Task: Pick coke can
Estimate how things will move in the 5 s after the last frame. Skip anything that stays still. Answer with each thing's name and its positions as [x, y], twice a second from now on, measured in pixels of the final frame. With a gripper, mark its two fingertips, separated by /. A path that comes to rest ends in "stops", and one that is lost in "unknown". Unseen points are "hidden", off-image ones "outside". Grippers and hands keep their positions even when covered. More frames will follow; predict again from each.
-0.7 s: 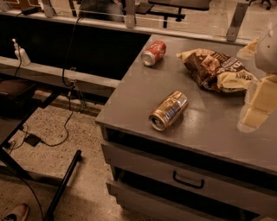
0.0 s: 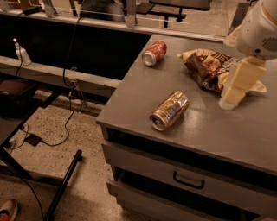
red coke can: [154, 53] [154, 53] [154, 53] [154, 53] [154, 53] [154, 53] [154, 53] [153, 53] [153, 53] [148, 53] [145, 51]
robot gripper: [226, 107]/[225, 43] [201, 78]/[208, 25] [183, 61]/[195, 18] [168, 53]/[184, 18] [160, 56]/[176, 21] [154, 59]/[169, 26] [148, 64]/[161, 32] [147, 66]/[158, 36] [146, 67]/[155, 41] [144, 65]/[145, 50] [142, 63]/[142, 49]

